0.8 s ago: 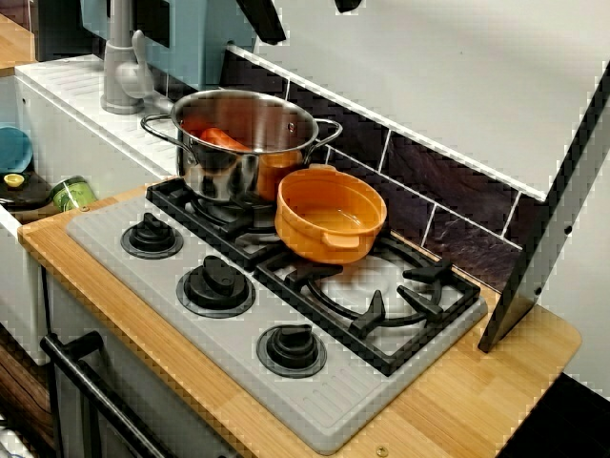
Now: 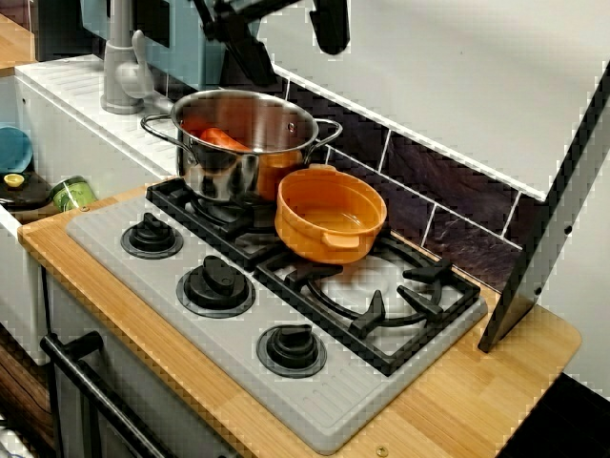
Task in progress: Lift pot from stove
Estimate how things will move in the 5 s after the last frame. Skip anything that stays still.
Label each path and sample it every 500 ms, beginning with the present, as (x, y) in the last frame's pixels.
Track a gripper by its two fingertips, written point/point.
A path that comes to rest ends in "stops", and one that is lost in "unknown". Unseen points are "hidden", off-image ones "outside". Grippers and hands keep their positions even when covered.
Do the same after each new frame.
black robot gripper: (265, 83)/(334, 52) (258, 118)/(324, 89) (251, 154)/(314, 125) (253, 176)/(313, 149) (261, 190)/(318, 162) (274, 206)/(333, 180) (273, 217)/(333, 195) (268, 219)/(324, 201) (266, 220)/(318, 207) (268, 220)/(306, 212) (278, 216)/(300, 205)

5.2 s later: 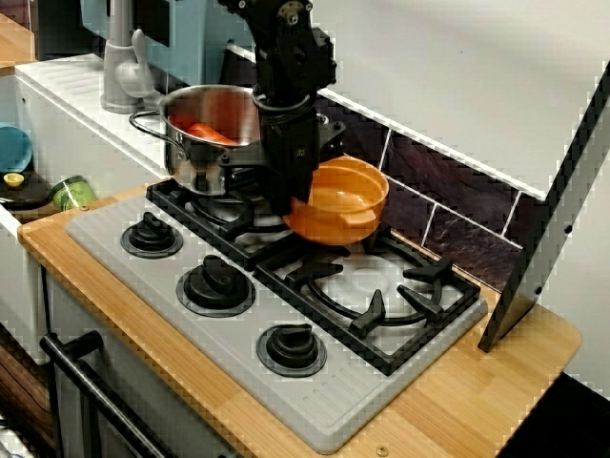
orange pot: (335, 200) (353, 183) (396, 141) (396, 93) (388, 69) (389, 48) (396, 30) (402, 14) (401, 8) (393, 4) (379, 3)
black robot gripper: (281, 214)/(300, 201) (298, 196)/(318, 179) (335, 156)/(356, 130) (331, 111)/(351, 82) (323, 87)/(341, 57) (321, 64)/(339, 35) (324, 43)/(342, 16) (326, 26)/(345, 1) outside outside outside

